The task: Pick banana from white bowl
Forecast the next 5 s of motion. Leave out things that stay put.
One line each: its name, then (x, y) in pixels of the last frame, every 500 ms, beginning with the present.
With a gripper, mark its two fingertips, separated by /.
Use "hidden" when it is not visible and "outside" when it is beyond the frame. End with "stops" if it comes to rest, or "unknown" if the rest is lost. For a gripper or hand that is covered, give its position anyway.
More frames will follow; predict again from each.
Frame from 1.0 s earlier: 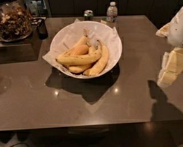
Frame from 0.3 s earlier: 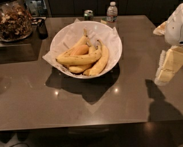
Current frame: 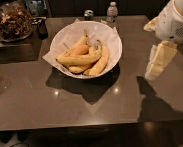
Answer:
white robot gripper with yellow fingers: (149, 78)/(145, 28) (130, 67)/(124, 22) (119, 65)/(113, 23) (111, 66)/(107, 27) (104, 67)/(100, 32) (101, 67)/(98, 35) (98, 66)/(95, 38) (91, 69)/(86, 43) (87, 70)/(81, 44) (83, 67)/(80, 44) (82, 67)/(80, 47)

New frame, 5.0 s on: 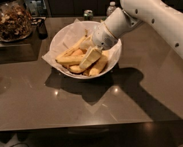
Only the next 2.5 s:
yellow banana: (80, 59) (79, 59) (81, 56) (84, 54) (88, 52) (92, 50)
white robot gripper with yellow fingers: (82, 67)/(80, 47) (81, 66)/(80, 48) (83, 64)/(83, 49) (87, 62)/(87, 50) (92, 62)/(93, 48) (98, 61)/(99, 47)

